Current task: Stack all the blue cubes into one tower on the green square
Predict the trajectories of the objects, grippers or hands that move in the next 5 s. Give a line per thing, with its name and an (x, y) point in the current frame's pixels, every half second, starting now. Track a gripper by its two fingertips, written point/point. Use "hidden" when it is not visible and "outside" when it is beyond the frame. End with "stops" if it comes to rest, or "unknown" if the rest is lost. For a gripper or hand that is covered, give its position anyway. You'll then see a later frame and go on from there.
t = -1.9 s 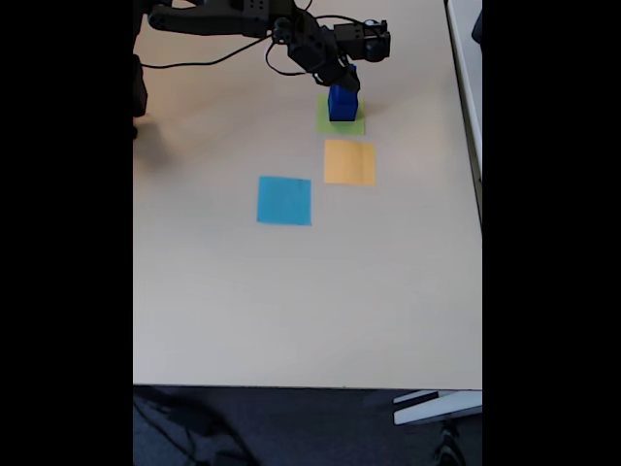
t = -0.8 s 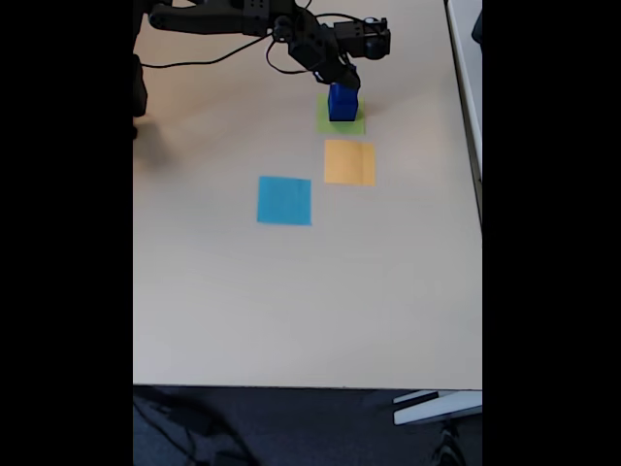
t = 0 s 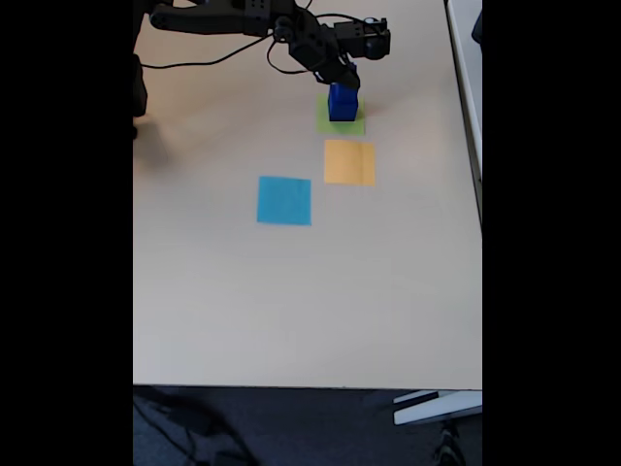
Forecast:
gripper: (362, 83)/(362, 83) (357, 97)/(357, 97) (340, 88)/(340, 88) (338, 45)/(338, 45) (340, 42)/(340, 42) (347, 49)/(347, 49) (351, 52)/(351, 52) (351, 55)/(351, 55) stops

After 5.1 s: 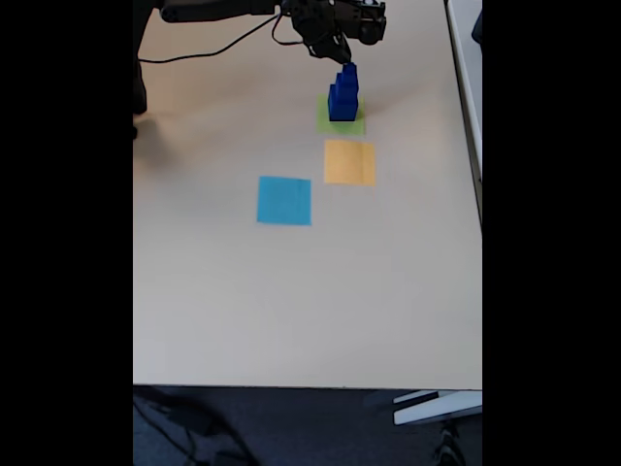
gripper: (352, 58)/(352, 58) (352, 58)/(352, 58) (352, 57)/(352, 57) (348, 44)/(348, 44) (347, 43)/(347, 43) (380, 13)/(380, 13) (365, 66)/(365, 66) (355, 82)/(355, 82) (354, 79)/(354, 79) (342, 40)/(342, 40) (341, 37)/(341, 37)

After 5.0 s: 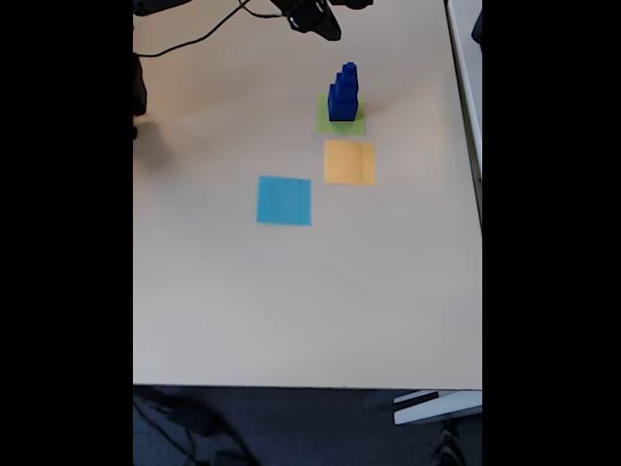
gripper: (341, 37)/(341, 37) (333, 41)/(333, 41) (296, 65)/(296, 65) (261, 84)/(261, 84) (241, 98)/(241, 98) (237, 106)/(237, 106) (222, 108)/(222, 108) stops

